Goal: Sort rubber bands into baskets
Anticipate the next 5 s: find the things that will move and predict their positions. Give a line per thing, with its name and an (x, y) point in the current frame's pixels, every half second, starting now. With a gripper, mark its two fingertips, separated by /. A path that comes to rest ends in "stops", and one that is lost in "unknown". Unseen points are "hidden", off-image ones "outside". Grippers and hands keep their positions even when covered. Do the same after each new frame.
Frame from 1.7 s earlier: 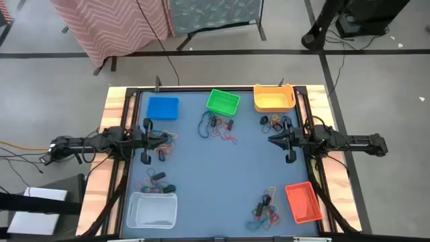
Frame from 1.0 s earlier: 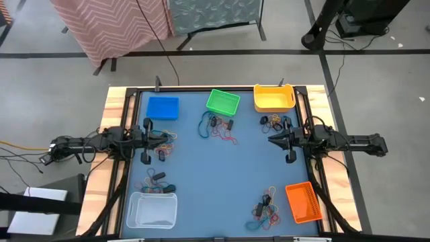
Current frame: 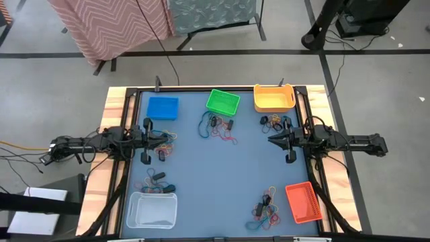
robot's right gripper: (268, 140)/(268, 138) (268, 140)/(268, 138) (268, 140)/(268, 138) (268, 137)/(268, 134) (302, 98)/(302, 97) (269, 111)/(271, 111) (268, 124)/(272, 123) (269, 126)/(279, 123) (272, 129)/(279, 126) (278, 126)/(279, 126) (270, 95)/(270, 95)

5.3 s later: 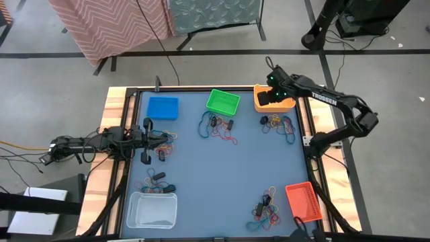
black rubber band: (264, 120) (264, 120) (264, 120) (264, 120) (264, 120) hidden hidden hidden hidden (259, 105) (259, 105)
robot's right gripper: (268, 98)/(270, 98) (267, 97)/(276, 96) (264, 112)/(273, 113) (260, 121)/(268, 122) (259, 121)/(265, 122) (258, 118)/(259, 118) (273, 96)/(273, 96) (272, 97)/(276, 98) (268, 97)/(278, 98) (255, 85)/(262, 88) (249, 88)/(254, 89)

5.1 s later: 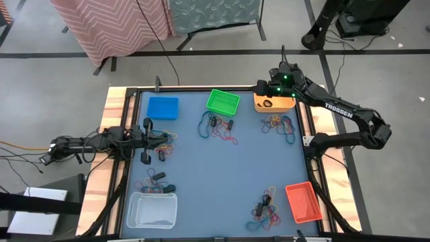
robot's right gripper: (248, 88)/(253, 90) (241, 108)/(244, 107) (258, 178)/(261, 173) (273, 206)/(275, 198) (267, 200)/(268, 192) (268, 200)/(268, 192) (267, 198)/(267, 191) (267, 199)/(266, 193) (267, 198)/(266, 195) stops

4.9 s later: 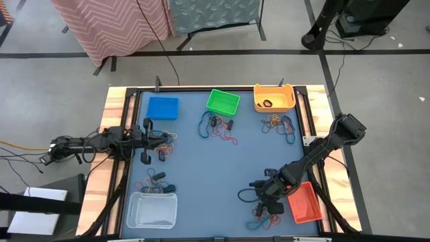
robot's right gripper: (268, 197)/(268, 197) (258, 152)/(258, 152) (275, 98)/(275, 98) (273, 97)/(281, 95) (258, 123)/(266, 119) (261, 183)/(272, 179) (252, 209)/(264, 208) (254, 208)/(264, 206) (258, 207)/(262, 206) (251, 186)/(252, 186) (252, 120)/(253, 120)

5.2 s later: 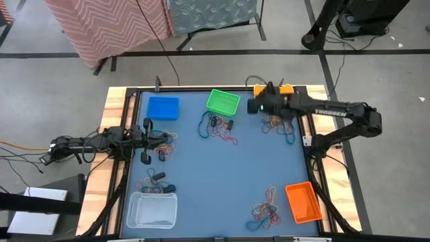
robot's left gripper: (168, 140)/(168, 141) (168, 140)/(168, 141) (168, 140)/(168, 141) (168, 140)/(168, 141) (162, 131)/(162, 132) (157, 114)/(157, 114) (154, 130)/(161, 134) (157, 133)/(164, 137) (157, 136)/(165, 140) (161, 135)/(166, 137) (173, 130)/(173, 130)
robot's right gripper: (262, 102)/(262, 102) (268, 90)/(268, 90) (264, 92)/(271, 90) (254, 99)/(263, 99) (254, 116)/(260, 115) (253, 114)/(260, 111) (253, 111)/(260, 107) (251, 115)/(257, 111) stops

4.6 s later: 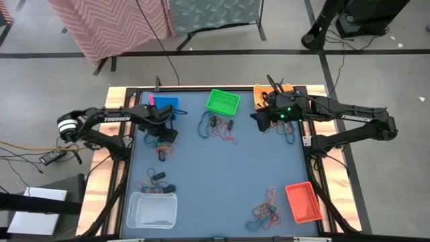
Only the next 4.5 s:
robot's left gripper: (161, 136)/(165, 137) (181, 122)/(181, 122) (228, 103)/(228, 103) (264, 91)/(265, 91) (263, 95)/(267, 99) (261, 90)/(268, 96) (254, 94)/(257, 97) (238, 102)/(241, 105) (218, 116)/(221, 123) (197, 132)/(198, 134)
robot's right gripper: (250, 116)/(256, 111) (248, 114)/(253, 109) (244, 88)/(246, 84) (249, 77)/(251, 72) stops

